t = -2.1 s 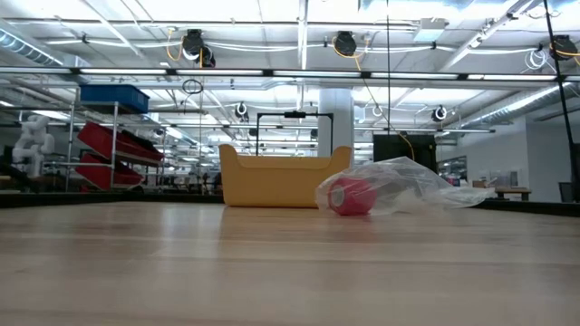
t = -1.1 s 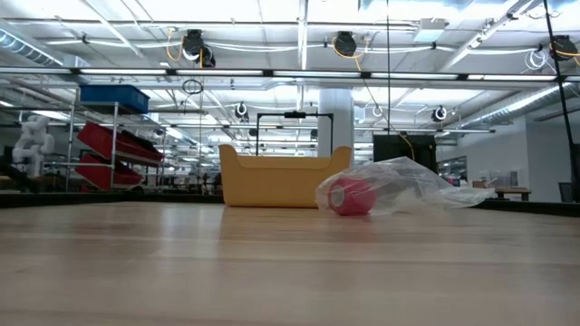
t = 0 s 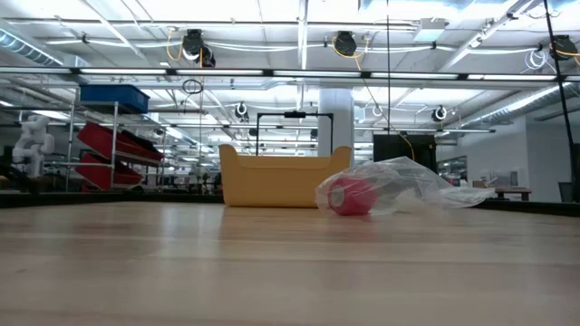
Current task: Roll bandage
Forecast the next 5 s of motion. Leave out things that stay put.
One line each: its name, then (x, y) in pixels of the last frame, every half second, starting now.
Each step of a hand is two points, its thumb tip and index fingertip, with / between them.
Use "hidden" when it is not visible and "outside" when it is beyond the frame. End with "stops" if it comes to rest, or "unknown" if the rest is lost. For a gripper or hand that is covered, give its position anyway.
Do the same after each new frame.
green bandage: hidden hidden hidden (363, 15) (366, 23) (370, 35) (374, 34) (378, 24) (380, 16) (379, 12) (380, 7)
hand on the left: outside outside outside outside outside outside outside outside (360, 37)/(264, 46) (373, 28)/(273, 44) (382, 35)/(277, 46)
hand on the right: outside outside outside outside outside (408, 31)/(438, 12) (408, 27)/(420, 11) (409, 21)/(391, 9) (410, 15)/(368, 8) (410, 15)/(374, 6) (410, 15)/(380, 2)

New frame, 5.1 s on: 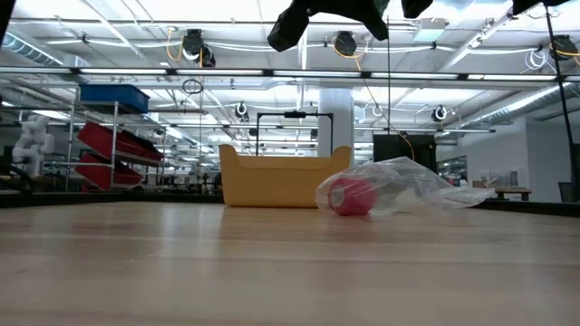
hand on the right: (410, 14)/(381, 2) (404, 22)/(396, 6) (399, 29)/(412, 10) (394, 35)/(424, 14) (395, 37)/(425, 16) (396, 40)/(426, 17) (398, 36)/(429, 11) (399, 32)/(432, 6) (401, 28)/(435, 0) (405, 37)/(450, 6) outside

